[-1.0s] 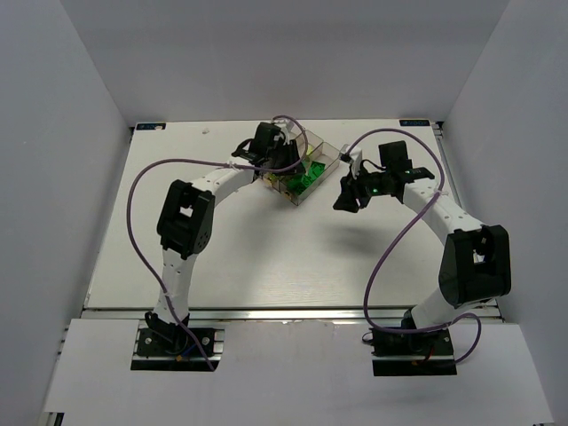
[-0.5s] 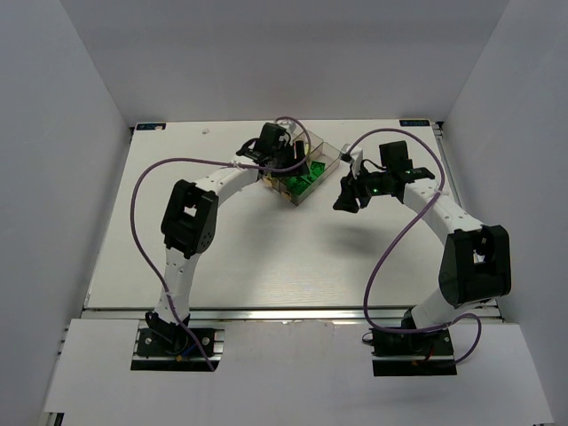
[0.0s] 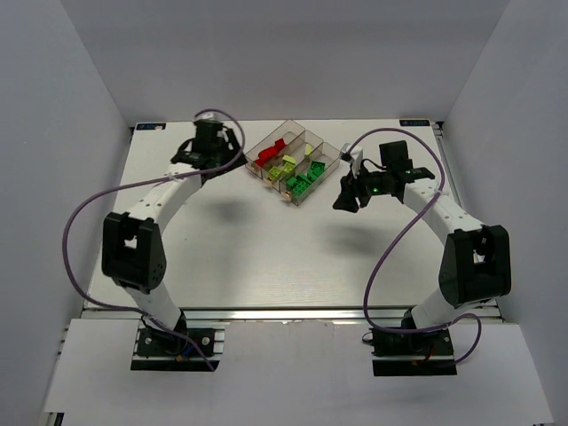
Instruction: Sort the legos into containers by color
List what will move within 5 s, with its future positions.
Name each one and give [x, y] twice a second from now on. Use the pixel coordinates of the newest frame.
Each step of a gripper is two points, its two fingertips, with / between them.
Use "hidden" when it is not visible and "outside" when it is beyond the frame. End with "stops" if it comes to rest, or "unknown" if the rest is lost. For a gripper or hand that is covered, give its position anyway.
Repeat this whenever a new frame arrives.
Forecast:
small green lego brick: hidden hidden hidden [184, 192] [186, 196] hidden hidden [303, 174] stops
robot's left gripper: [224, 169]/[245, 160] [176, 204]/[201, 197] [173, 202]/[195, 193] [172, 196]/[190, 192] [180, 192]/[187, 192] [223, 188]/[229, 187] [297, 161]/[303, 162] [299, 165]/[314, 165] [283, 158]/[308, 158] [238, 166]/[265, 164] [222, 172]/[250, 168]
robot's right gripper: [333, 206]/[339, 197] [332, 207]/[338, 198] [332, 204]/[338, 195] [331, 202]/[337, 194] [331, 202]/[337, 193] [334, 200]/[336, 197] [341, 194]/[341, 193] [343, 195]/[343, 194] [336, 199]/[350, 184] [344, 176]/[362, 161] [354, 162]/[378, 152]

